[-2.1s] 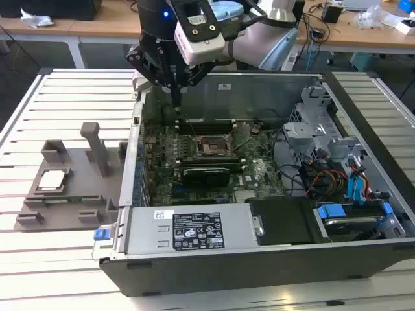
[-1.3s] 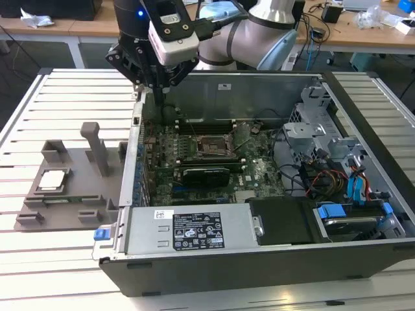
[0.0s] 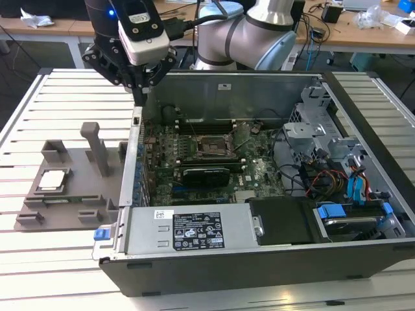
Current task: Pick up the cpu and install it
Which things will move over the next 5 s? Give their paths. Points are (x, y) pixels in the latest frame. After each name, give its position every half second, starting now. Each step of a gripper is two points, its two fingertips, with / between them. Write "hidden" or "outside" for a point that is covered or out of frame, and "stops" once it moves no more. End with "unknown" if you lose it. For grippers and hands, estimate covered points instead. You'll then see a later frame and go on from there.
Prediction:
gripper: (146, 115)/(146, 115) (140, 115)/(140, 115) (133, 115)/(132, 115) (127, 115)/(127, 115) (124, 115)/(123, 115) (120, 115)/(120, 115) (116, 116)/(115, 115) (112, 116)/(111, 116) (106, 116)/(105, 116) (102, 116)/(101, 116) (97, 116)/(97, 116)

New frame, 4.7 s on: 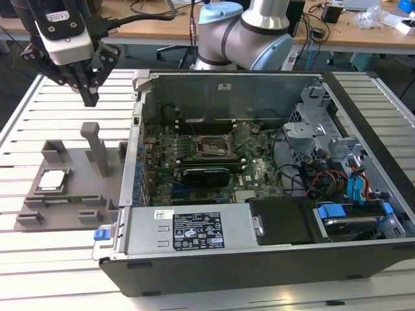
gripper: (100, 116)/(99, 116) (96, 116)/(95, 116) (90, 116)/(90, 116) (85, 116)/(84, 116) (80, 117)/(79, 117) (74, 117)/(73, 117) (70, 117)/(69, 117) (65, 117)/(64, 117) (60, 117)/(60, 117) (57, 117)/(56, 117) (51, 117)/(51, 117)

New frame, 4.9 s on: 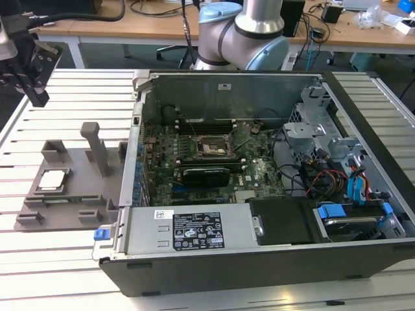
gripper: (52, 117)/(52, 117) (46, 118)/(45, 118) (37, 118)/(36, 118) (32, 118)/(31, 118) (27, 118)/(27, 118) (23, 119)/(22, 118) (18, 119)/(17, 119) (15, 119)/(15, 119) stops

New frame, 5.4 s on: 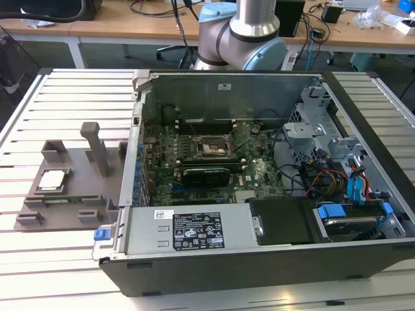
gripper: (29, 118)/outside (29, 118)/outside (29, 118)/outside (31, 120)/outside (31, 121)/(0, 120) (32, 122)/(1, 122) (33, 124)/(2, 123) (33, 125)/(3, 124) (34, 126)/(4, 126) stops

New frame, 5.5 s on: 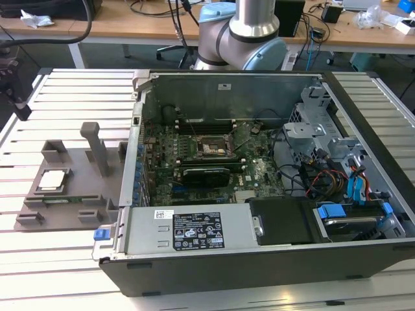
gripper: (37, 130)/(7, 129) (37, 131)/(8, 131) (38, 133)/(9, 132) (39, 134)/(10, 133) (40, 135)/(10, 134) (40, 136)/(11, 135) (41, 136)/(12, 136) (41, 137)/(12, 137) (42, 138)/(13, 137) stops

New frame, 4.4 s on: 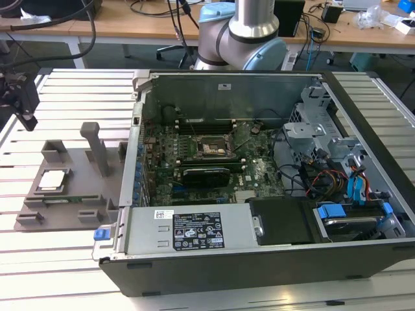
gripper: (42, 139)/(13, 138) (43, 140)/(14, 139) (44, 141)/(15, 141) (45, 143)/(17, 143) (46, 146)/(19, 146) (45, 151)/(17, 150) (46, 151)/(17, 151) (46, 151)/(18, 152) (47, 153)/(19, 153) stops

